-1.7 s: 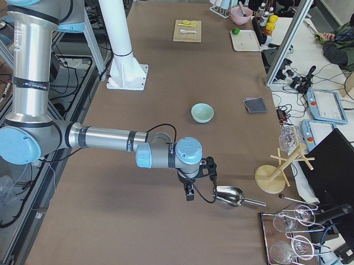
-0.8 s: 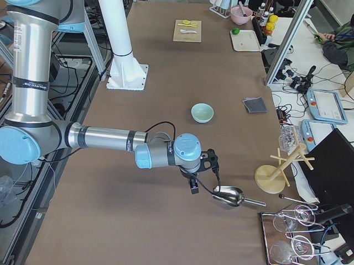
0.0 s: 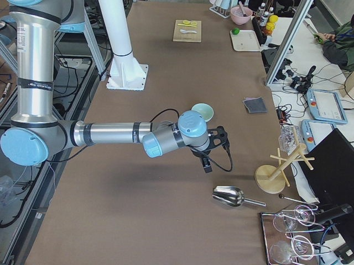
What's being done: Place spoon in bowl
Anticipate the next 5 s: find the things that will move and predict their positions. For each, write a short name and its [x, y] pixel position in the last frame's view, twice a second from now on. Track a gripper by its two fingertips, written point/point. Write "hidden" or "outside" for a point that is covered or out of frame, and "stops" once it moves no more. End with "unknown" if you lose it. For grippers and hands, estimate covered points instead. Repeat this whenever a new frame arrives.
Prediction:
light green bowl: [202, 113] [202, 113] [202, 113] [201, 109] [200, 105] [197, 94] [191, 75] [190, 70] [190, 70] hidden hidden
robot's left gripper: outside outside outside/[206, 1] outside/[206, 1] outside/[206, 1] outside/[206, 1] outside/[206, 2] outside/[205, 2] [202, 10]/[201, 12] [191, 21]/[191, 24] [190, 28]/[190, 32]
robot's right gripper: [202, 150]/[208, 168] [211, 128]/[211, 144] [207, 114]/[204, 126] [201, 115]/[198, 125] [197, 116]/[195, 121] [196, 98]/[196, 99] [187, 80]/[187, 80] [189, 72]/[187, 74] [197, 65]/[193, 74] [203, 81]/[202, 93] [204, 101]/[205, 116]

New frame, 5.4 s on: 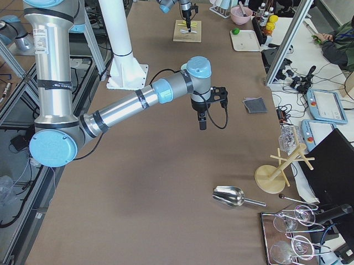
white spoon: [188, 31] [188, 31] [192, 37] [197, 44] [199, 52] [194, 63] [194, 65] [194, 68] stops
robot's left gripper: [190, 33]/[190, 35] [190, 34]/[190, 36] [192, 35]/[192, 36] [200, 41]/[201, 41] [202, 57]/[202, 58] [196, 66]/[197, 66] [194, 62]/[197, 65] [198, 37]/[199, 43] [204, 7]/[202, 14] outside/[198, 0] outside/[193, 1]
robot's right gripper: [201, 113]/[203, 129] [201, 115]/[202, 130] [200, 115]/[202, 131] [199, 118]/[200, 134] [196, 123]/[196, 139] [195, 124]/[195, 140] [194, 125]/[194, 142] [189, 137]/[187, 153] [184, 157]/[183, 176] [177, 172]/[178, 192] [175, 172]/[175, 193]

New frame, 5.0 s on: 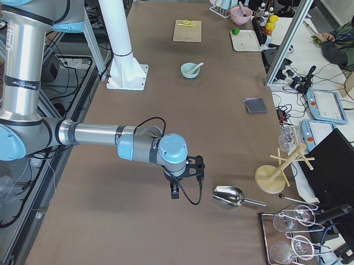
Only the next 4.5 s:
robot's right gripper: [175, 172]/[176, 193] [173, 173]/[173, 194] [173, 173]/[173, 194] [172, 174]/[172, 194] [170, 176]/[170, 197] [170, 176]/[169, 197] [171, 173]/[170, 193] stops

